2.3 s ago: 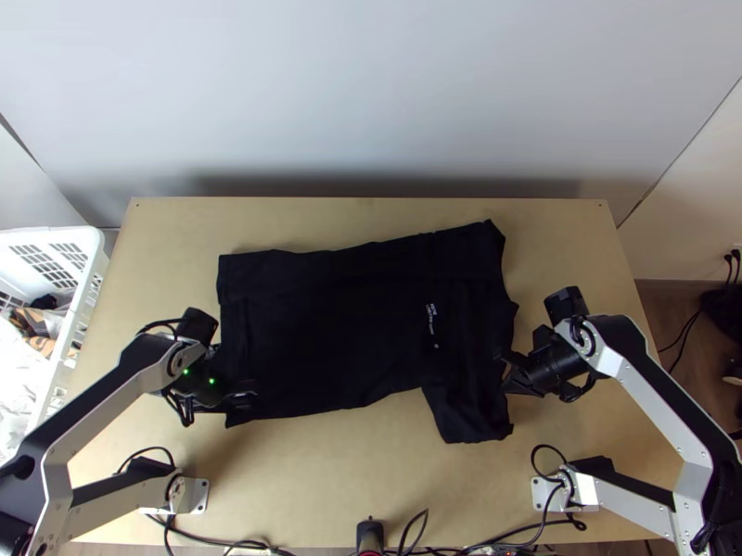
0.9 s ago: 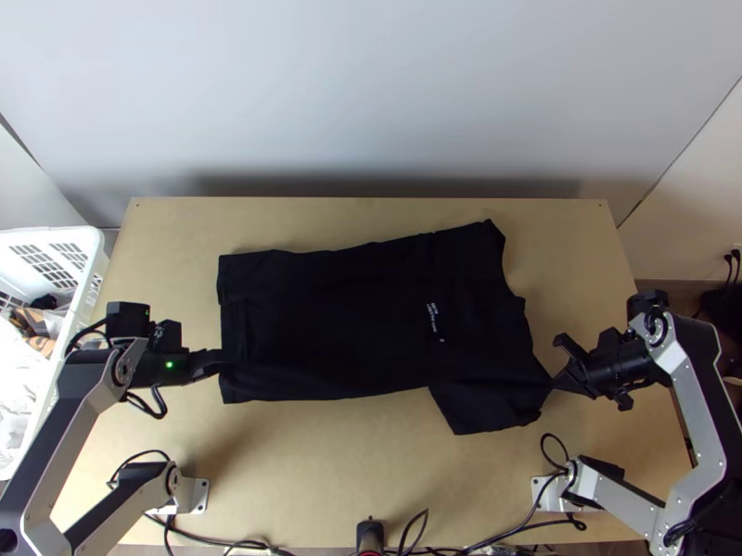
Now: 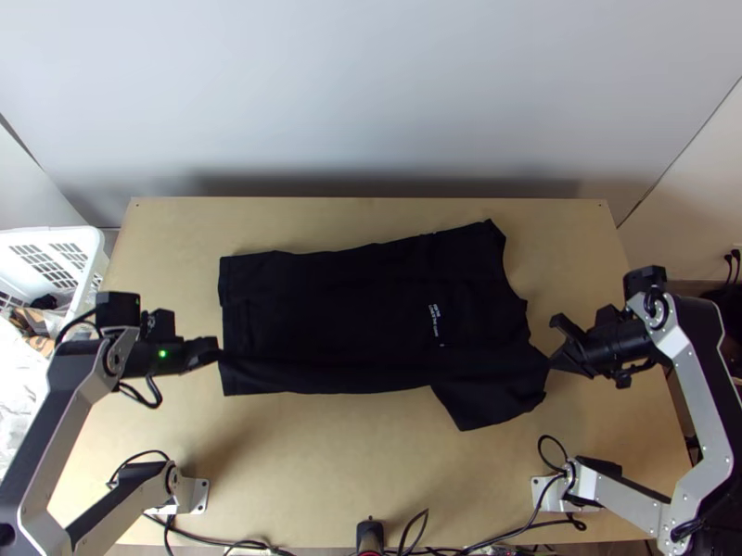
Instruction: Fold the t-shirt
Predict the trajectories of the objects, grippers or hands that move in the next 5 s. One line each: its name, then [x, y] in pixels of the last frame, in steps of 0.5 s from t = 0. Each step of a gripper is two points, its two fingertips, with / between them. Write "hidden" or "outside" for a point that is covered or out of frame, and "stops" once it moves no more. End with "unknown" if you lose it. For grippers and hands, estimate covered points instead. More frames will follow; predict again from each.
black t-shirt with blue print: [380, 319] [378, 313] [374, 307] [371, 304] [367, 300] [362, 294] stops
robot's left gripper: [226, 357]/[226, 357] [224, 330]/[224, 330] [219, 316]/[219, 316] [224, 297]/[224, 297] [219, 293]/[219, 293] [208, 288]/[208, 288] [208, 282]/[208, 282] [211, 283]/[211, 283] [214, 288]/[214, 288] [213, 291]/[213, 291] [202, 280]/[227, 261]
robot's right gripper: [544, 364]/[544, 364] [533, 332]/[533, 332] [522, 306]/[522, 306] [501, 278]/[501, 278] [494, 263]/[494, 263] [491, 255]/[491, 255] [489, 256]/[489, 256] [487, 249]/[487, 249] [482, 239]/[492, 246] [469, 224]/[498, 243] [438, 246]/[472, 263]

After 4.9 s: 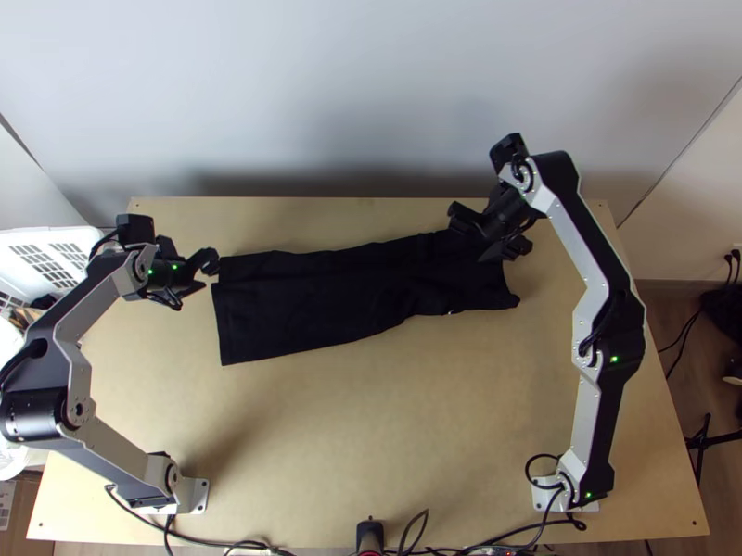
black t-shirt with blue print: [357, 292] [357, 292] [357, 292] [357, 292] [357, 292] [357, 292] [359, 290] [361, 286] [356, 278] [345, 279] [320, 282]
robot's left gripper: [204, 285]/[228, 268] [175, 297]/[204, 278] [180, 324]/[206, 301] [207, 319]/[221, 291] [214, 313]/[218, 282] [220, 320]/[225, 290] [234, 315]/[248, 291] [263, 299]/[273, 278] [245, 254]/[245, 253] [229, 255]/[230, 254] [202, 270]/[203, 269]
robot's right gripper: [443, 245]/[476, 262] [378, 256]/[411, 276] [328, 268]/[357, 286] [333, 275]/[360, 292] [335, 278]/[362, 295] [336, 279]/[363, 295] [337, 279]/[364, 295] [342, 271]/[369, 288] [355, 262]/[381, 280] [381, 240]/[406, 260] [416, 239]/[442, 258]

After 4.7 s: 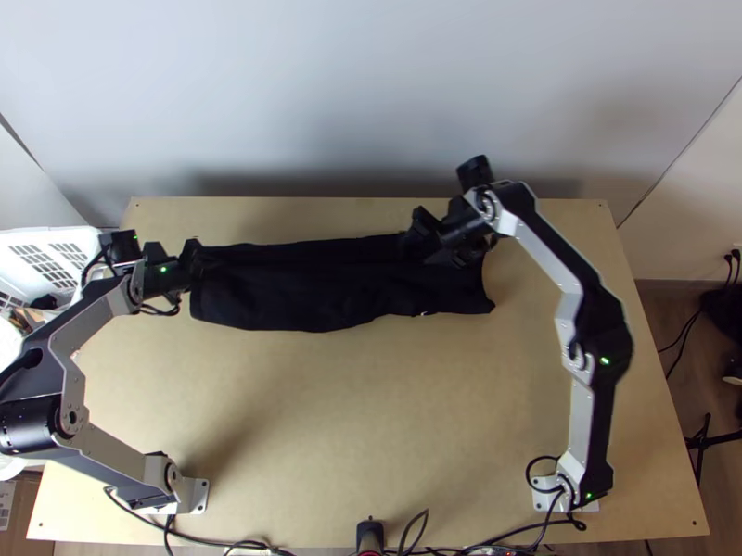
black t-shirt with blue print: [340, 283] [307, 281] [310, 270] [325, 264] [351, 263] [371, 266] [379, 269] [386, 273] [392, 275] [396, 275] [399, 275]
robot's left gripper: [223, 265]/[224, 264] [186, 260]/[187, 259] [197, 217]/[198, 216] [272, 206]/[273, 205] [339, 215]/[340, 214] [396, 228]/[398, 228] [439, 252]/[441, 252] [455, 271]/[459, 270] [455, 266]/[471, 263] [451, 253]/[473, 251] [447, 231]/[471, 229]
robot's right gripper: [396, 242]/[422, 262] [421, 239]/[447, 258] [431, 237]/[457, 256] [442, 241]/[466, 261] [445, 243]/[470, 263] [459, 250]/[482, 271] [481, 254]/[502, 277] [490, 255]/[510, 279] [490, 253]/[510, 277] [487, 248]/[507, 272] [484, 242]/[504, 267]

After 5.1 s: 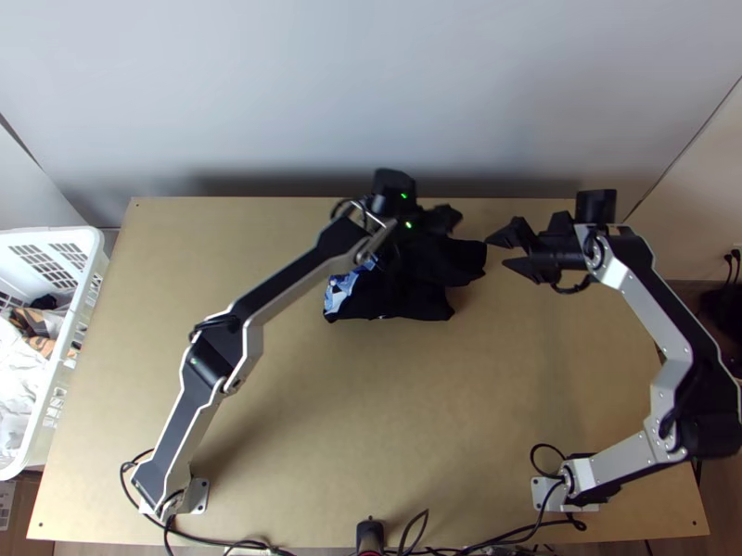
robot's left gripper: [440, 219]/[463, 216] [386, 196]/[408, 189] [376, 197]/[397, 188] [371, 196]/[393, 188] stops
robot's right gripper: [479, 237]/[499, 261] [436, 224]/[455, 251] [424, 267]/[432, 277] [440, 333]/[447, 339] [473, 323]/[501, 337] [473, 250]/[504, 267] [461, 227]/[483, 249] [465, 248]/[471, 255] [456, 229]/[456, 230] [454, 211]/[454, 211] [452, 221]/[475, 244]

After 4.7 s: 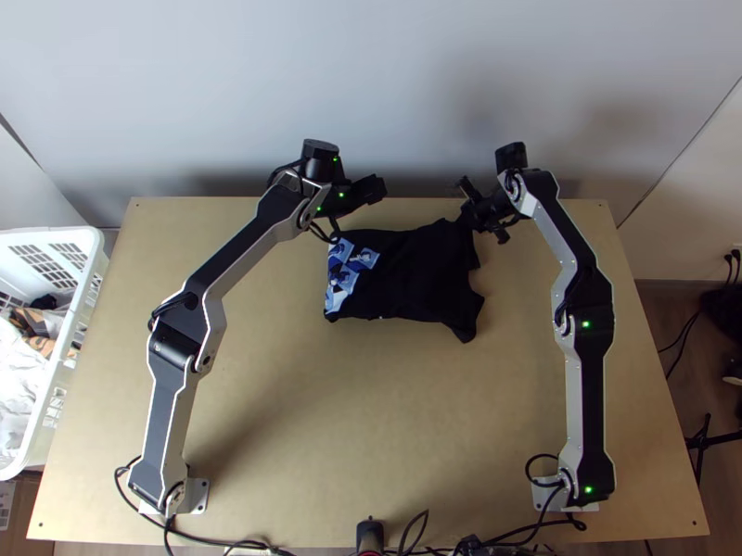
black t-shirt with blue print: [406, 277] [406, 277] [406, 277] [405, 277] [405, 277] [405, 277] [405, 277] [393, 278] [430, 257] [485, 240] [514, 251]
robot's left gripper: [368, 202]/[390, 193] [365, 200]/[387, 192] [353, 199]/[376, 191] [349, 199]/[371, 191] [349, 200]/[372, 192] [348, 199]/[371, 191] [349, 199]/[372, 191] [348, 199]/[372, 192] [341, 194]/[365, 186] stops
robot's right gripper: [454, 221]/[456, 224] [460, 224]/[487, 250] [464, 263]/[497, 284] [465, 253]/[484, 276] [438, 257]/[453, 282] [455, 241]/[468, 268] [448, 261]/[463, 286] [388, 280]/[408, 298] [441, 256]/[443, 259] [515, 249]/[517, 253] [573, 278]/[575, 282]

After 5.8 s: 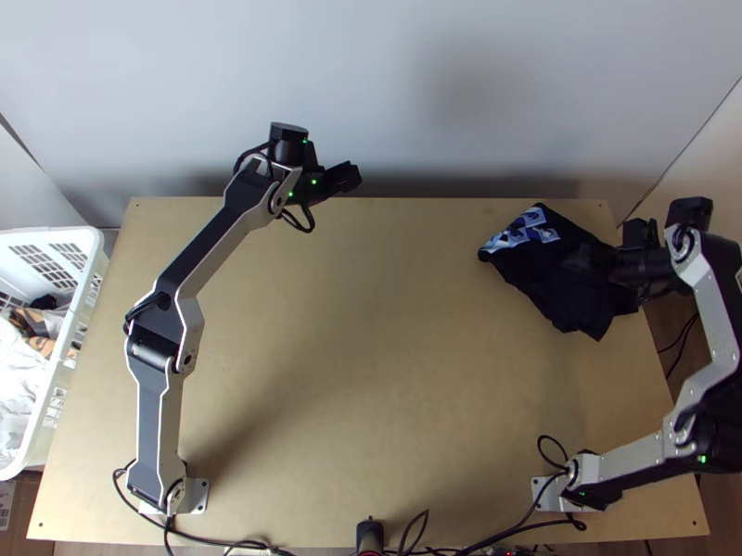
robot's left gripper: [341, 189]/[364, 181] [337, 188]/[360, 178] [336, 187]/[359, 178] [330, 185]/[353, 175] [329, 184]/[352, 174] [331, 184]/[354, 174] [327, 182]/[349, 171] [325, 181]/[347, 171] [323, 180]/[345, 170] [292, 169]/[317, 158] [192, 224]/[226, 216]
robot's right gripper: [557, 263]/[589, 272] [576, 284]/[614, 289] [577, 261]/[619, 264] [554, 265]/[592, 266] [578, 250]/[618, 258] [564, 291]/[604, 305] [563, 321]/[599, 337] [575, 268]/[618, 279] [508, 257]/[544, 262] [524, 192]/[566, 197] [585, 227]/[635, 235]

